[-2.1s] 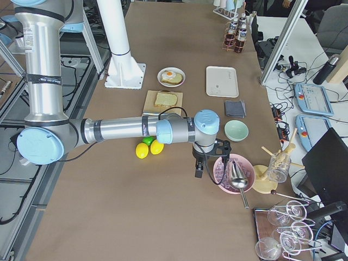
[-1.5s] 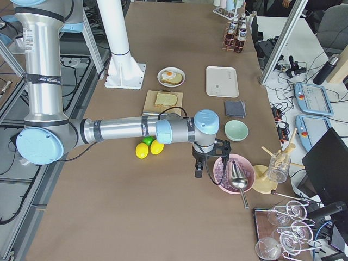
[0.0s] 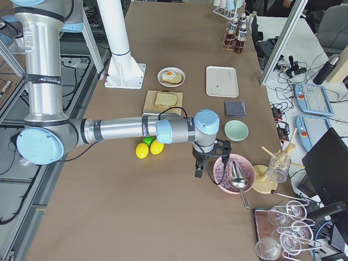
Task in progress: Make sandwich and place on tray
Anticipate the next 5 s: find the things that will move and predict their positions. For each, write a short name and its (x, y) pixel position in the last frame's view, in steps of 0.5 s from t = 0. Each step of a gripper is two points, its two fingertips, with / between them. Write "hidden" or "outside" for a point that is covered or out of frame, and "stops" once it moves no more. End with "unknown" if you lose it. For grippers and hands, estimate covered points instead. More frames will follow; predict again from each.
robot's left gripper: outside outside outside outside outside outside outside outside outside outside/(210, 1) (216, 9)/(212, 12)
robot's right gripper: (201, 157)/(198, 175) (200, 157)/(198, 175) (200, 157)/(198, 175) (200, 157)/(198, 175) (200, 157)/(198, 175) (200, 157)/(198, 175) (198, 158)/(196, 176) (197, 159)/(195, 176) (198, 157)/(195, 175) (207, 133)/(207, 150) (214, 97)/(214, 112)

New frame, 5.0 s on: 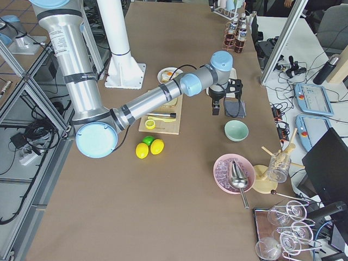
robot's left gripper: (216, 9)/(212, 12) (216, 14)/(212, 17) (213, 14)/(210, 16) (207, 28)/(204, 31) stops
robot's right gripper: (213, 95)/(214, 110) (205, 77)/(205, 89) (194, 77)/(194, 89) (190, 86)/(189, 99) (182, 88)/(181, 101) (174, 92)/(172, 104) (169, 94)/(168, 106) (166, 98)/(165, 108) (165, 98)/(164, 108) (164, 100)/(163, 108) (164, 103)/(164, 104)

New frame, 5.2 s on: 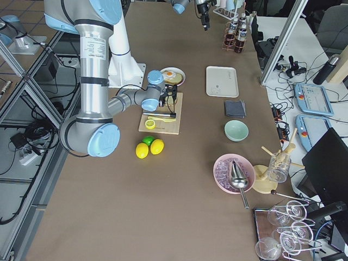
plain bread slice: (166, 99) (168, 93) (170, 86) (172, 79) (172, 76) stops
robot's left gripper: (208, 27)/(206, 30) (209, 27)/(206, 29) (209, 27)/(206, 29) (208, 27)/(206, 30) (208, 27)/(206, 30) (208, 27)/(206, 29) (208, 27)/(205, 29) (208, 27)/(205, 29) (207, 29)/(205, 31) (199, 42)/(198, 44) (188, 53)/(187, 55)
robot's right gripper: (164, 101)/(164, 103) (168, 95)/(167, 97) (174, 82)/(174, 83) (172, 76)/(172, 77) (172, 74)/(172, 75) (171, 76)/(171, 77) (170, 75)/(170, 79) (173, 67)/(172, 79) (183, 66)/(181, 79) (197, 87)/(195, 100) (199, 111)/(198, 126)

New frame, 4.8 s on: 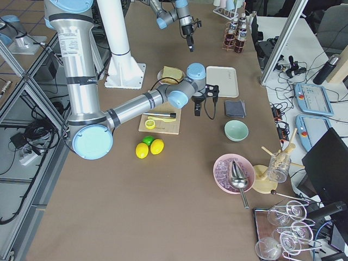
plain bread slice: (172, 74) (172, 74) (172, 74) (172, 74) (172, 74) (172, 74) (172, 74) (172, 74) (173, 73) (176, 70) (182, 68)
round white plate: (171, 77) (171, 77) (171, 77) (171, 77) (171, 77) (171, 77) (171, 77) (171, 77) (172, 76) (175, 73) (181, 71)
bread slice with fried egg: (171, 78) (171, 78) (171, 78) (171, 78) (171, 78) (171, 78) (171, 78) (171, 78) (172, 77) (175, 74) (182, 72)
robot's left gripper: (193, 49)/(192, 51) (181, 59)/(179, 61) (176, 63)/(175, 65) (176, 66)/(175, 67) (177, 68)/(175, 69) (176, 68)/(174, 69) (174, 69)/(173, 70) (173, 70)/(173, 70) (175, 69)/(174, 69) (177, 66)/(177, 66) (180, 65)/(180, 65)
robot's right gripper: (199, 102)/(198, 115) (197, 120)/(197, 135) (196, 126)/(196, 142) stops

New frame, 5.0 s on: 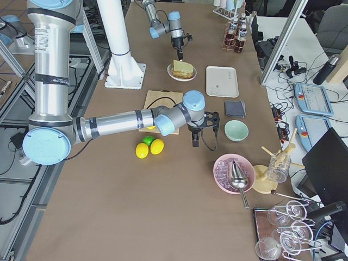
plain bread slice: (183, 67) (195, 66) (207, 65) (217, 69) (222, 73) (223, 75) stops
round white plate: (182, 71) (194, 70) (207, 69) (217, 72) (223, 76) (223, 79) stops
bread slice with fried egg: (182, 72) (194, 70) (207, 69) (217, 73) (223, 77) (223, 79) stops
robot's left gripper: (181, 65)/(181, 65) (187, 62)/(187, 62) (200, 61)/(200, 61) (211, 65)/(211, 65) (215, 69)/(215, 69) (215, 72)/(215, 72) (215, 72)/(216, 72) (215, 68)/(220, 69) (220, 57)/(226, 58) (217, 43)/(219, 44) (217, 25)/(216, 29)
robot's right gripper: (196, 128)/(196, 144) (196, 129)/(196, 145) (196, 131)/(195, 147) (196, 133)/(195, 149) (196, 134)/(195, 150) (197, 134)/(196, 150) (198, 134)/(197, 150) (201, 132)/(200, 148) (205, 130)/(204, 147) (206, 133)/(205, 150) (203, 150)/(203, 168)

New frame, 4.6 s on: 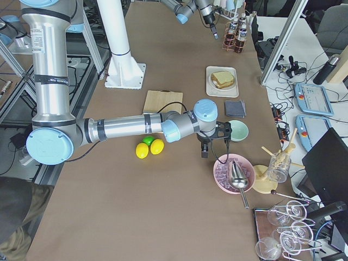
robot's left gripper: (216, 38)/(217, 40) (218, 22)/(217, 26) (220, 11)/(218, 16) outside/(214, 2) outside outside outside stops
robot's right gripper: (206, 136)/(205, 153) (202, 156)/(202, 174) (196, 171)/(196, 190) (191, 176)/(191, 196) (193, 176)/(192, 196) (192, 176)/(191, 196) (200, 166)/(199, 185) stops

